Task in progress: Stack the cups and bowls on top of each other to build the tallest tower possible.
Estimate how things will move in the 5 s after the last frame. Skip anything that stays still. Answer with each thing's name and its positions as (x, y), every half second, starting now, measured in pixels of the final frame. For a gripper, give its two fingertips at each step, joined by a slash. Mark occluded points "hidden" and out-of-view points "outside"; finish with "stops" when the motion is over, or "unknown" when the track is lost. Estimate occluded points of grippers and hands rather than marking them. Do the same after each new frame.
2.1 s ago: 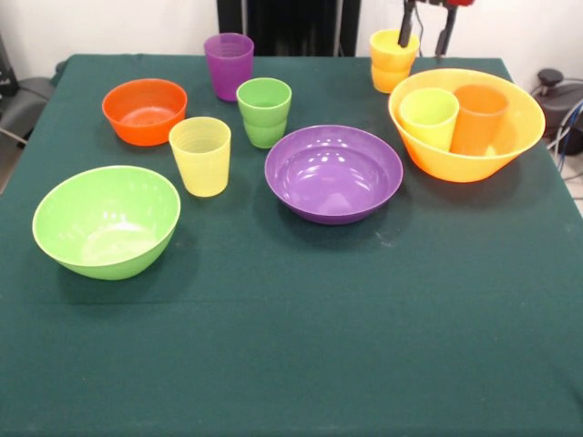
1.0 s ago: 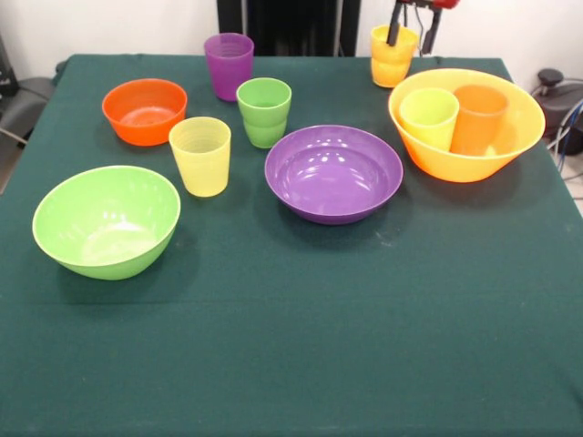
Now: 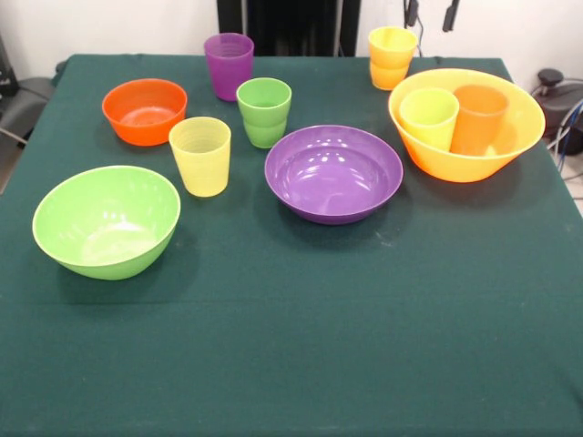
yellow-orange ridged cup: (392, 58) (392, 58) (392, 58) (391, 58) (385, 57) (383, 55) (381, 54) (376, 47) (381, 49) (390, 45) (404, 30)
gripper: (446, 29)/(419, 24) (443, 30)/(416, 26) (429, 37)/(403, 31) (418, 42)/(394, 36) (411, 44)/(387, 37) (412, 44)/(389, 36) (416, 43)/(393, 36) (402, 44)/(402, 44) (404, 43)/(404, 43) (415, 39)/(415, 39) (430, 18)/(430, 18)

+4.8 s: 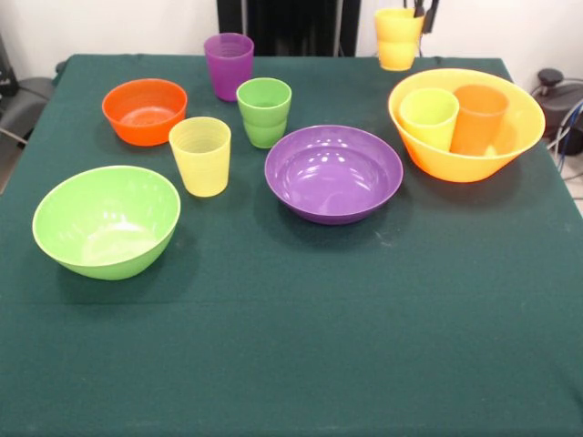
yellow-orange ridged cup: (398, 38) (412, 18) (428, 0) (454, 0) (474, 0) (489, 0) (500, 0) (507, 0) (505, 1) (488, 12) (483, 23)
gripper: (426, 27)/(426, 27) outside outside outside outside outside outside outside outside outside outside

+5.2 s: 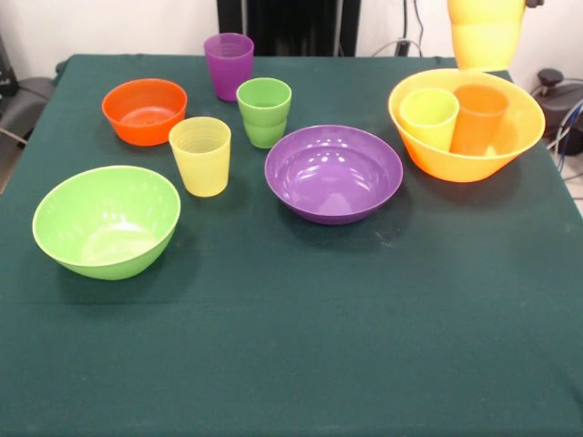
yellow-orange ridged cup: (486, 26) (482, 38) (474, 50) (466, 63) (463, 70) (468, 77) (478, 97) (473, 108) stops
gripper: (534, 2)/(534, 2) (529, 15)/(529, 15) (519, 30)/(519, 30) (509, 46)/(509, 46) (504, 57)/(504, 57) (509, 63)/(509, 63) (518, 82)/(518, 82) (511, 97)/(511, 97) stops

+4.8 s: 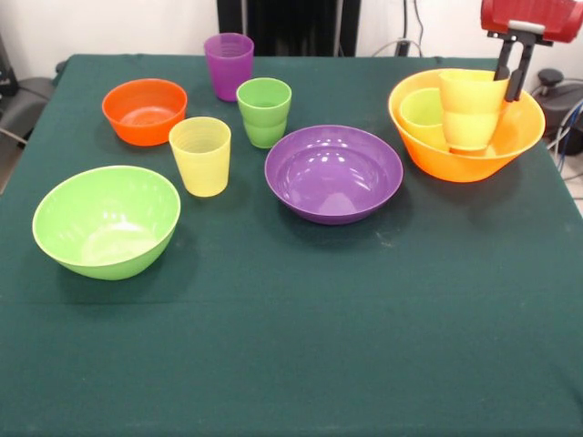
yellow-orange ridged cup: (472, 108) (475, 107) (485, 107) (488, 106) (490, 106) (497, 105) (497, 107) (489, 110) (479, 109) (473, 109) (465, 112)
gripper: (509, 99)/(509, 99) (514, 97)/(514, 97) (525, 96)/(525, 96) (526, 96)/(526, 96) (528, 96)/(528, 96) (537, 94)/(537, 94) (538, 96)/(538, 96) (526, 101)/(526, 101) (515, 102)/(515, 102) (509, 102)/(509, 102) (497, 107)/(497, 107)

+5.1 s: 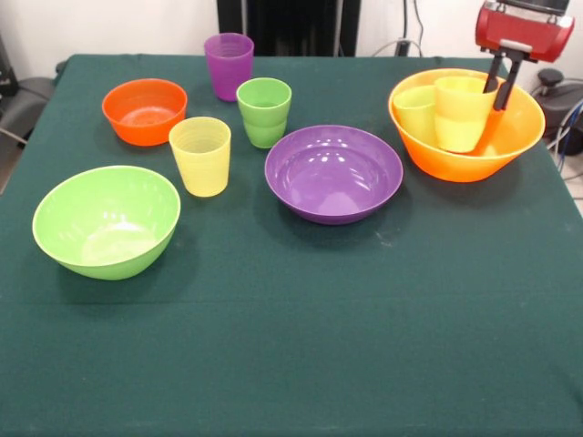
yellow-orange ridged cup: (463, 113) (462, 114) (464, 114) (466, 114) (471, 112) (471, 112) (471, 138) stops
gripper: (497, 107)/(497, 107) (495, 109)/(495, 109) (496, 109)/(496, 109) (500, 109)/(500, 109) (505, 107)/(505, 107) (505, 107)/(505, 107) (518, 110)/(492, 103) (523, 111)/(489, 103) (526, 108)/(492, 100) (553, 74)/(515, 67) (563, 33)/(522, 28)

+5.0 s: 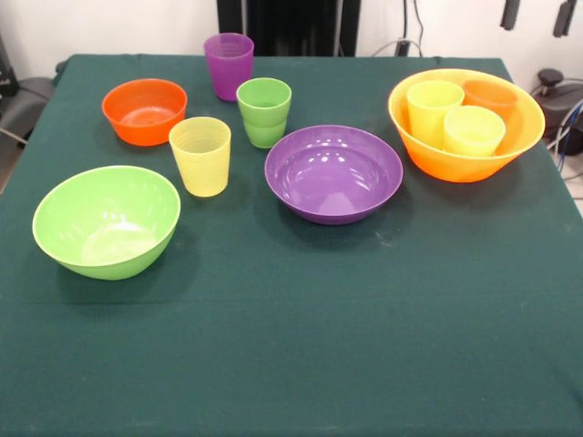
gripper: (559, 32)/(519, 26) (514, 34)/(478, 27) (486, 30)/(451, 23) (434, 12)/(399, 6) (381, 26)/(347, 19) (389, 65)/(354, 58) (398, 103)/(361, 96) (383, 138)/(346, 131) (376, 161)/(338, 154) (403, 164)/(363, 157) (433, 174)/(391, 168)

